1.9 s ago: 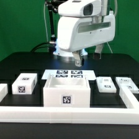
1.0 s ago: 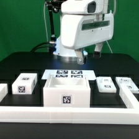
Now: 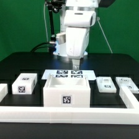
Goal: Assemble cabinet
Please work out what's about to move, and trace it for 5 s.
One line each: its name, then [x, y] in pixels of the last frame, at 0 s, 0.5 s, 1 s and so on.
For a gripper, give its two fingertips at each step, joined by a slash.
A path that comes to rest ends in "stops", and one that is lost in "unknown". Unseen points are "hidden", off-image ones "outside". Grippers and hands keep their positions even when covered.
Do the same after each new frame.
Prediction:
white cabinet body: [67, 91] [67, 91] [67, 91] [67, 91] [67, 91] [67, 91] [65, 90] [69, 91] [89, 94] [102, 95] [108, 96]
gripper: [76, 69]/[79, 64] [76, 70]/[79, 64] [78, 71]/[76, 65] [77, 80]/[77, 73] [77, 87]/[77, 79] [77, 84]/[77, 81] [77, 83]/[77, 82] [77, 83]/[77, 83] [95, 87]/[94, 87] [112, 89]/[112, 89] [112, 89]/[112, 89]

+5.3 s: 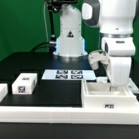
white cabinet door: [127, 85] [127, 85] [127, 85] [127, 85] [127, 85] [127, 85] [127, 85] [127, 85] [127, 85] [123, 79] [117, 74]
gripper: [113, 92]/[110, 87] [114, 94]/[110, 85] [113, 85]/[109, 78] [122, 66]/[118, 62] [128, 75]/[123, 69] [128, 78]/[124, 72] [128, 84]/[124, 77] [126, 82]/[125, 79] [126, 81]/[125, 80] [122, 75]/[122, 75] [111, 67]/[111, 66]

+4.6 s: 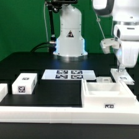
white cabinet door: [122, 76] [115, 73] [110, 71] [109, 73] [108, 74] [108, 74] [109, 75] [110, 76] [112, 81] [113, 84] [116, 89]
gripper: [121, 72]/[120, 71] [110, 67]/[110, 66] [109, 67]/[108, 66] [108, 69]/[108, 68] [107, 70]/[106, 69] [107, 69]/[107, 69] [109, 70]/[109, 69] [108, 71]/[108, 70] [110, 77]/[110, 76] [111, 78]/[110, 77] [114, 83]/[114, 82]

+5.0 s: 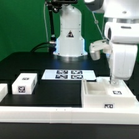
gripper: [114, 83]/[114, 82] [114, 84]/[113, 83] [115, 88]/[112, 81] [116, 87]/[112, 78] [116, 67]/[112, 60] [112, 68]/[109, 61] [117, 70]/[113, 62] [117, 71]/[113, 63] [111, 74]/[108, 64] [116, 77]/[112, 70] [116, 77]/[112, 71]

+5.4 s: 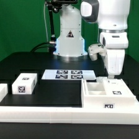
white cabinet door: [106, 85] [106, 85] [106, 84] [106, 84] [103, 79] [101, 73] [100, 73] [97, 72] [94, 72] [93, 73] [93, 75]
gripper: [110, 82]/[107, 75] [109, 83]/[106, 76] [108, 80]/[107, 79] [108, 80]/[107, 79] [104, 70]/[104, 69] [103, 68]/[102, 67] [101, 68]/[101, 68] [95, 69]/[95, 69] [94, 66]/[94, 66] [94, 68]/[94, 67] [94, 70]/[94, 69]

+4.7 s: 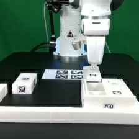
white cabinet door: [92, 74] [93, 76] [94, 77] [94, 81] [95, 85] [96, 89] stops
gripper: [93, 68]/[93, 68] [95, 71]/[95, 70] [95, 71]/[95, 71] [97, 77]/[97, 76] [96, 79]/[96, 78] [98, 84]/[98, 82] [98, 84]/[97, 82] [98, 78]/[97, 69] [97, 79]/[96, 69] [94, 71]/[95, 64] [92, 71]/[98, 64]

